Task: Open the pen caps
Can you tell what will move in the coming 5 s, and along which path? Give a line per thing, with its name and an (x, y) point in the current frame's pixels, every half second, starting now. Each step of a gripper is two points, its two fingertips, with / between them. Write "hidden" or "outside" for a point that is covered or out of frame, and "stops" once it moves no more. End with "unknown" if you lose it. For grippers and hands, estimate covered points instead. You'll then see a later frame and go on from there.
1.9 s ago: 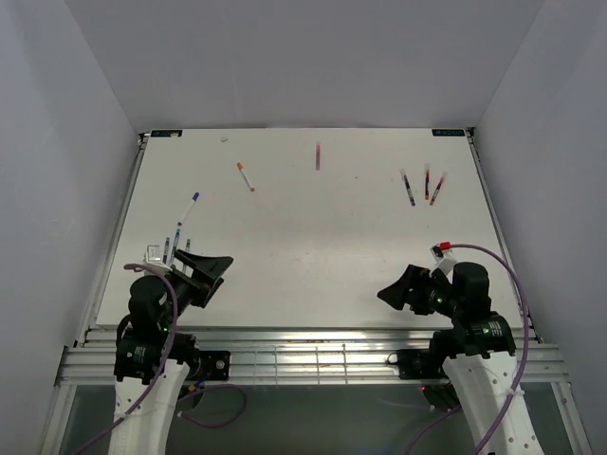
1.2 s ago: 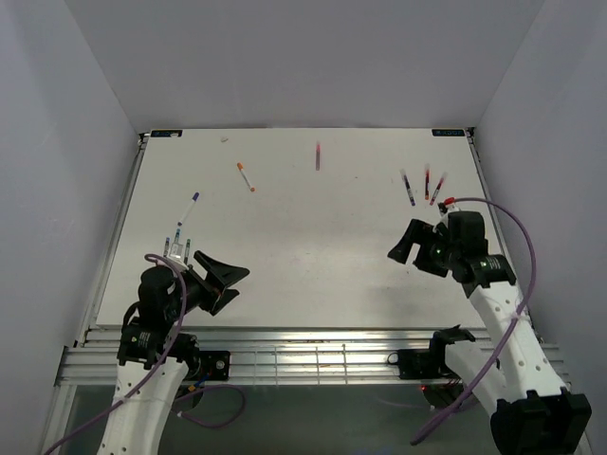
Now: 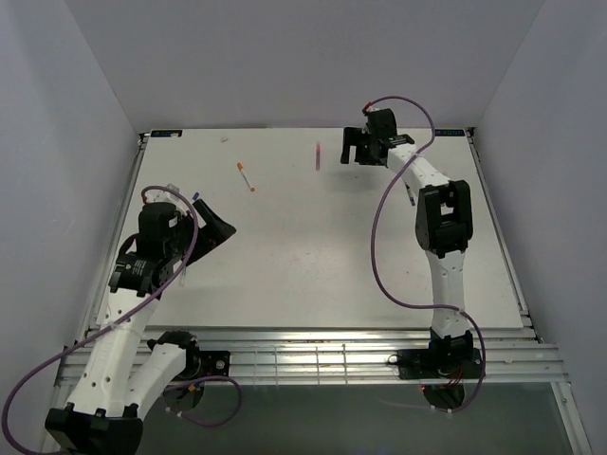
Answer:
pink highlighter: (318, 157) (318, 157) hidden hidden hidden (326, 176) (328, 262) (321, 276) (316, 276) (310, 277) (308, 282)
translucent pink cap: (318, 146) hidden hidden hidden hidden (321, 163) (319, 249) (312, 264) (305, 263) (301, 265) (300, 268)
robot's left gripper: (210, 245)/(233, 229) (210, 246)/(233, 231) (209, 249)/(233, 234) (209, 250)/(233, 235) (212, 252)/(235, 237) (235, 258)/(252, 244) (275, 262)/(292, 250) (292, 265)/(308, 253) (294, 263)/(308, 252) (299, 264)/(307, 258) (305, 260)/(305, 260)
robot's right gripper: (344, 161)/(368, 162) (317, 155)/(338, 154) (312, 166)/(328, 165) (316, 166)/(323, 165) (318, 167)/(319, 167) (331, 187)/(332, 187) (338, 281)/(339, 280) (332, 292)/(333, 292) (325, 290)/(326, 290) (318, 287)/(319, 287) (311, 289)/(318, 286)

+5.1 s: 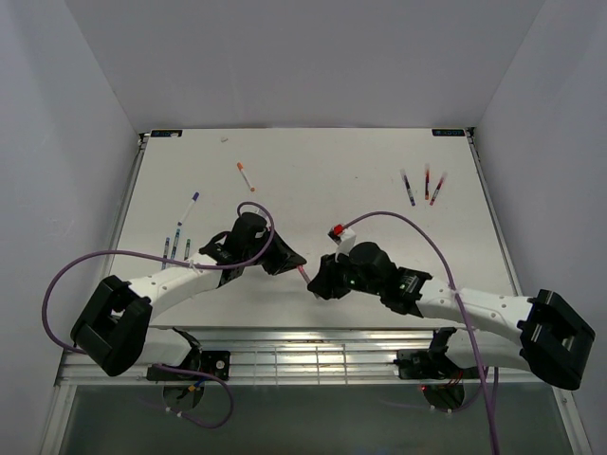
pink highlighter: (308, 282) (307, 284) (309, 282) (330, 274) (344, 223) (338, 200) stops
translucent pink cap: (300, 268) (297, 269) (284, 248) (265, 233) (262, 261) (264, 263) (268, 258) (273, 230) (279, 208) (288, 204) (290, 204)
robot's left gripper: (304, 262)/(304, 262) (302, 264)/(302, 263) (278, 230)/(278, 230) (267, 235)/(267, 235) (267, 257)/(267, 257) (270, 259)/(270, 259) (273, 255)/(273, 255) (277, 227)/(278, 227) (284, 208)/(284, 208) (292, 205)/(292, 205) (290, 206)/(294, 204)
robot's right gripper: (307, 286)/(314, 283) (302, 283)/(303, 282) (299, 287)/(300, 287) (331, 272)/(332, 272) (341, 221)/(342, 220) (337, 203)/(338, 203) (336, 201)/(339, 200) (333, 199)/(344, 197) (339, 172)/(360, 169) (362, 227)/(383, 224) (365, 234)/(386, 231)

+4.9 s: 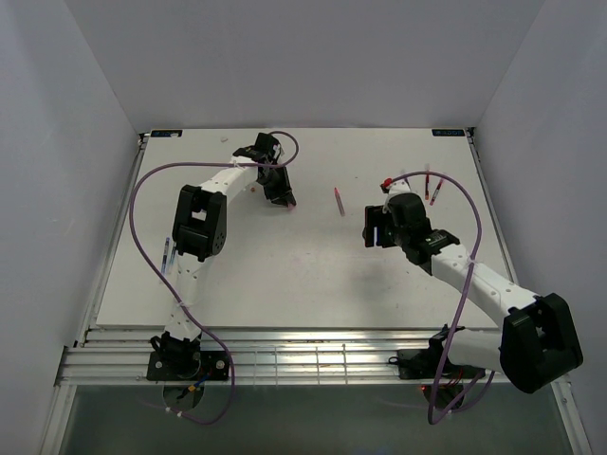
purple pen: (409, 190) (409, 190) (409, 190) (409, 190) (409, 190) (408, 190) (392, 196) (361, 218) (351, 251) (345, 259) (340, 260)
clear pen cap: (403, 174) (403, 174) (403, 174) hidden hidden hidden (387, 179) (353, 196) (339, 227) (337, 234) (333, 234)
robot's left gripper: (290, 206)/(294, 204) (289, 206)/(296, 203) (284, 209)/(296, 205) (292, 219)/(306, 215) (304, 246)/(318, 243) (302, 252)/(315, 249) (301, 252)/(314, 248) (302, 244)/(315, 239) (314, 242)/(328, 233) (322, 241)/(334, 232) (328, 237)/(336, 230)
robot's right gripper: (364, 233)/(386, 231) (366, 237)/(387, 235) (366, 235)/(387, 233) (396, 182)/(418, 185) (403, 188)/(422, 190) (403, 197)/(414, 198) (403, 197)/(403, 197) (365, 242)/(365, 242) (355, 267)/(355, 267) (346, 270)/(346, 270) (342, 269)/(342, 269)

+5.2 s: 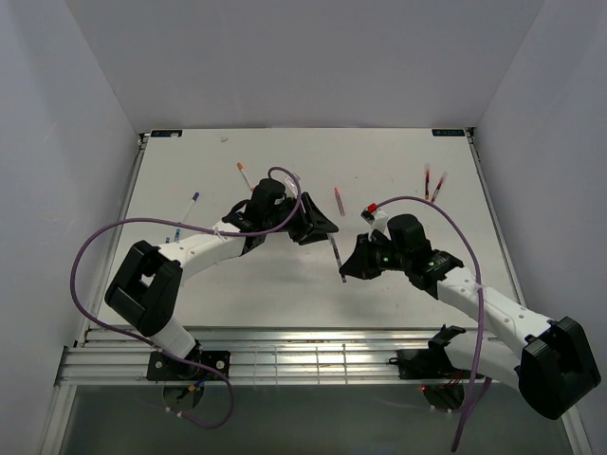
purple pen: (338, 260) (337, 261) (337, 262) (338, 262) (346, 258) (357, 251) (350, 247) (348, 243) (350, 240) stops
clear pen cap: (330, 234) (328, 235) (329, 237) (329, 238) (318, 234) (300, 229) (304, 252) stops
robot's left gripper: (329, 236)/(338, 229) (331, 235)/(337, 230) (332, 237)/(334, 235) (331, 239)/(333, 237) (317, 210)/(320, 208) (303, 229)/(305, 227) (305, 254)/(308, 253) (305, 249)/(308, 248) stops
robot's right gripper: (340, 270)/(340, 270) (337, 270)/(337, 270) (334, 268)/(341, 266) (335, 261)/(335, 261) (348, 266)/(348, 266) (356, 249)/(356, 249) (348, 246)/(348, 246) (347, 241)/(347, 241) (349, 238)/(350, 238) (345, 236)/(349, 236) (342, 236)/(349, 235)

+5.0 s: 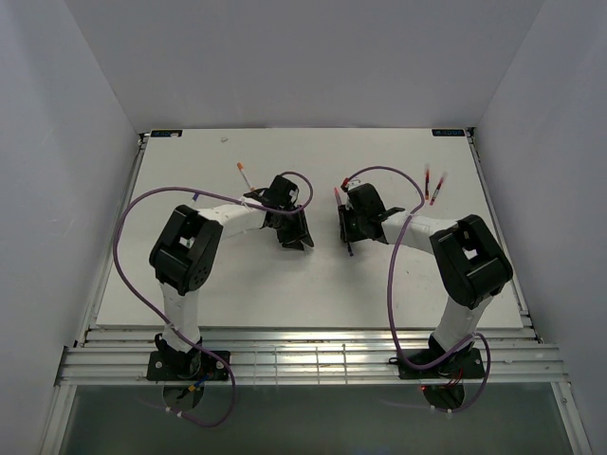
red-orange pen: (427, 184) (427, 184) (427, 184) (427, 184) (427, 184) (427, 184) (384, 197) (344, 226) (319, 299) (308, 297) (299, 292)
clear pen cap: (427, 170) (427, 170) (427, 170) hidden (427, 170) hidden hidden (335, 206) (304, 279) (293, 276) (285, 272)
robot's left gripper: (302, 248)/(311, 245) (294, 249)/(309, 244) (284, 254)/(301, 249) (289, 236)/(305, 231) (288, 246)/(303, 242) (287, 251)/(302, 246) (287, 248)/(302, 244) (281, 246)/(294, 240) (278, 260)/(290, 253) (277, 268)/(290, 261) (279, 273)/(291, 266)
robot's right gripper: (342, 236)/(349, 235) (339, 237)/(351, 234) (355, 219)/(372, 217) (416, 179)/(430, 182) (422, 169)/(435, 172) (421, 185)/(429, 187) (420, 185)/(420, 185) (340, 233)/(341, 233) (317, 303)/(317, 302) (306, 299)/(306, 299) (299, 293)/(299, 293)

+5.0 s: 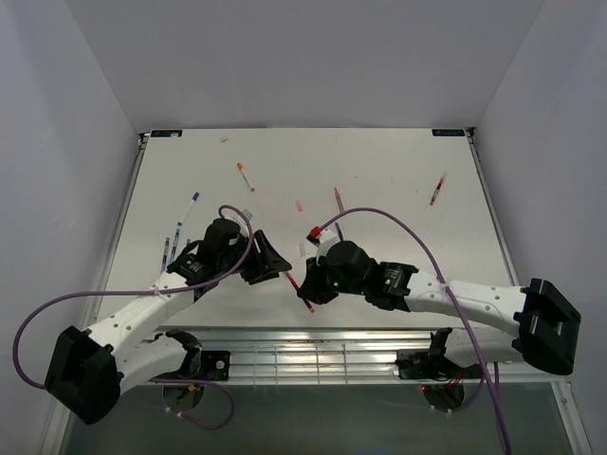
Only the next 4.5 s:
red-orange pen: (299, 292) (296, 293) (294, 294) (298, 297) (317, 300) (341, 271) (360, 223) (358, 233) stops
clear pen cap: (285, 272) (283, 272) (282, 273) (281, 257) (280, 228) (275, 240) (282, 249) (285, 247) (294, 250) (298, 250)
robot's left gripper: (279, 273)/(291, 266) (286, 271)/(291, 268) (288, 270)/(290, 269) (287, 269)/(289, 268) (279, 210)/(281, 208) (275, 240)/(277, 239) (282, 247)/(285, 246) (286, 247)/(288, 245) (292, 250)/(296, 249) (294, 252)/(301, 249)
robot's right gripper: (299, 293)/(299, 293) (293, 291)/(293, 291) (287, 293)/(293, 290) (286, 289)/(287, 289) (321, 315)/(322, 314) (337, 269)/(338, 268) (357, 220)/(358, 220) (354, 231)/(355, 231) stops

